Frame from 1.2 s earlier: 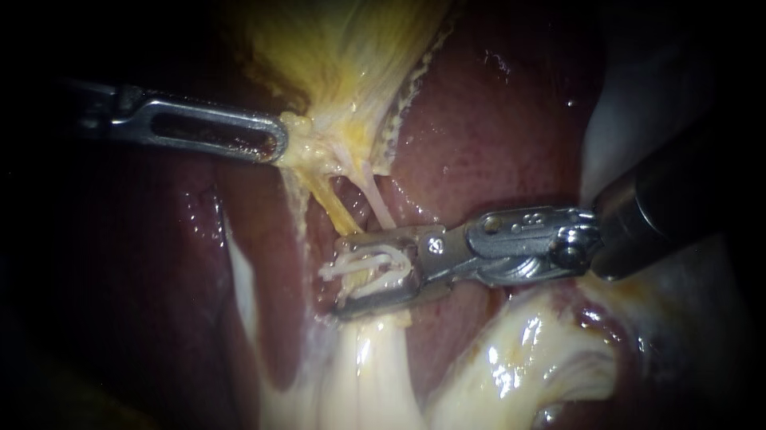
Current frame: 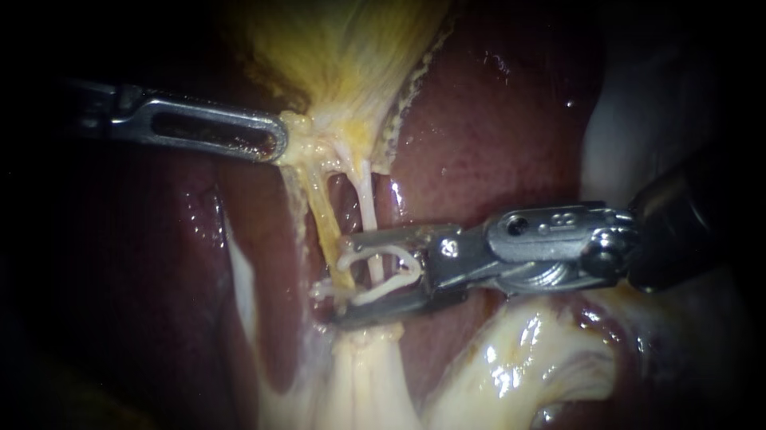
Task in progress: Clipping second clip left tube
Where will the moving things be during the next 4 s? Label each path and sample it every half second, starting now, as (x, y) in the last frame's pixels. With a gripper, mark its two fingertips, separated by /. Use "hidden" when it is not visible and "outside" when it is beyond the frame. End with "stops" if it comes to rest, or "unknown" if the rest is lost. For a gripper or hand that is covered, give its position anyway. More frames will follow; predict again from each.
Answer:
white plastic clip: (372, 275) (369, 272) (366, 268) (363, 265) (336, 277) (321, 282) (321, 291) (323, 296) (325, 300)
right gripper: (343, 244)/(332, 322) (341, 244)/(329, 315) (339, 244)/(326, 307) (336, 245)/(323, 300) (308, 263)/(298, 315) (283, 257)/(274, 315) (281, 271)/(279, 327) (278, 283)/(278, 323) (279, 292)/(277, 319)

